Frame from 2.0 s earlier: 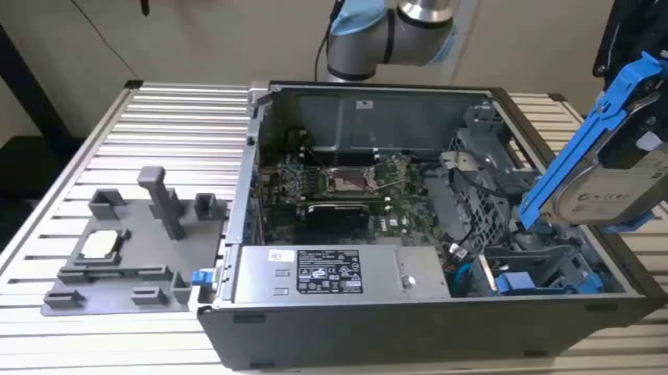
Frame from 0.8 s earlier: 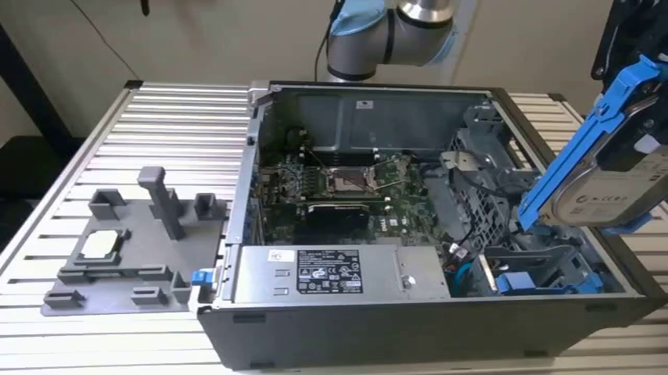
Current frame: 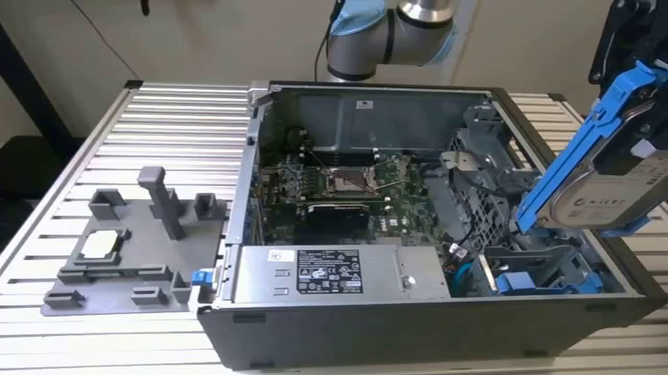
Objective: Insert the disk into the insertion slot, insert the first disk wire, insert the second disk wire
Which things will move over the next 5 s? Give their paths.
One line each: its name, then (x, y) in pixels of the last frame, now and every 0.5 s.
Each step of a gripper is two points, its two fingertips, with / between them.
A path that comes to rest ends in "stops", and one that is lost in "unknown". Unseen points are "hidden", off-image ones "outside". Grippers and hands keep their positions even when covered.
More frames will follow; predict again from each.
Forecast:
hard disk in blue caddy: (622, 162) (619, 166) (615, 172) (610, 178) (605, 183) (601, 189) (597, 194) (593, 199) (590, 201) (587, 203) (584, 206)
gripper: (583, 159)/(600, 180) (582, 163)/(598, 183) (578, 168)/(594, 188) (573, 174)/(589, 194) (569, 179)/(585, 199) (566, 183)/(581, 203) (562, 188)/(576, 208) (556, 192)/(570, 212) (552, 193)/(566, 212) (550, 195)/(563, 215) (548, 198)/(561, 217)

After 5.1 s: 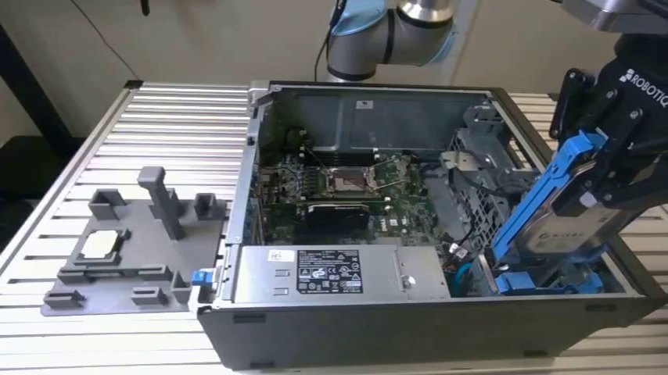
hard disk in blue caddy: (583, 206) (580, 210) (577, 213) (574, 216) (571, 218) (568, 221) (566, 224) (563, 228) (560, 231) (557, 235) (554, 239)
gripper: (548, 199)/(560, 218) (546, 202)/(558, 221) (544, 205)/(556, 224) (542, 207)/(554, 226) (540, 210)/(552, 229) (539, 212)/(550, 231) (537, 216)/(548, 234) (534, 219)/(545, 238) (531, 223)/(542, 242) (529, 226)/(539, 245) (526, 230)/(537, 248)

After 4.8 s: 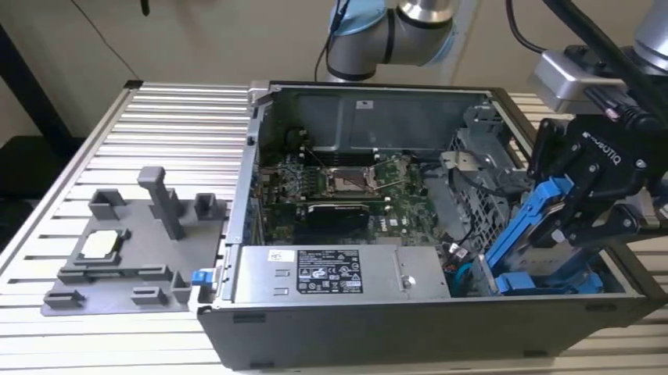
hard disk in blue caddy: (555, 237) (552, 242) (550, 245) (548, 247) (548, 249) (548, 250) (548, 249) (548, 248) (546, 246) (540, 251) (531, 268)

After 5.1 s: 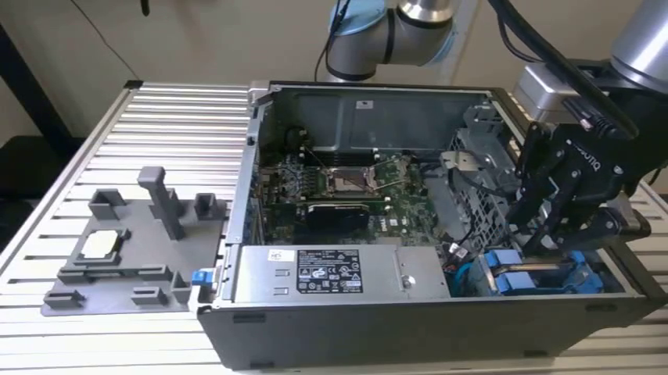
gripper: (515, 225)/(530, 253) (516, 222)/(531, 250) (517, 219)/(533, 247) (520, 218)/(535, 246) (524, 218)/(540, 246) (529, 217)/(545, 244) (535, 215)/(551, 243) (540, 214)/(556, 241) (545, 212)/(562, 239) (550, 211)/(567, 238) (555, 210)/(573, 237)

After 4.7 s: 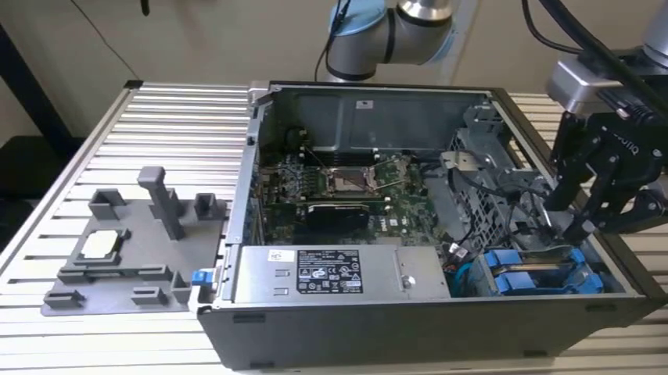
gripper: (552, 211)/(570, 237) (557, 209)/(575, 236) (562, 208)/(580, 234) (565, 206)/(583, 232) (568, 204)/(586, 230) (569, 205)/(589, 230) stops

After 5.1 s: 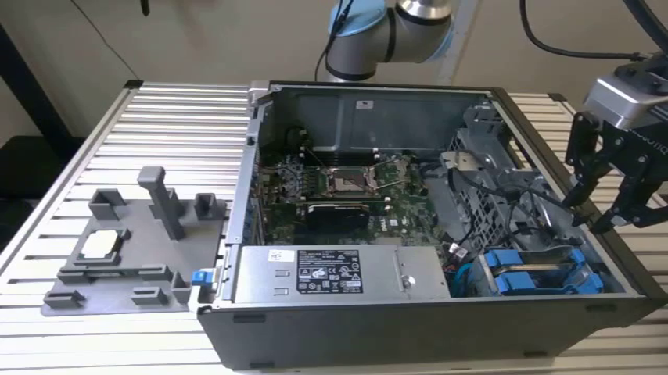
gripper: (570, 205)/(594, 230) (573, 210)/(589, 226) (578, 215)/(584, 221) (578, 215)/(584, 221) (577, 215)/(583, 221) (576, 216)/(582, 222) (571, 217)/(577, 223) (568, 219)/(574, 225) (568, 221)/(573, 227) (567, 223)/(573, 229) (567, 226)/(572, 233)

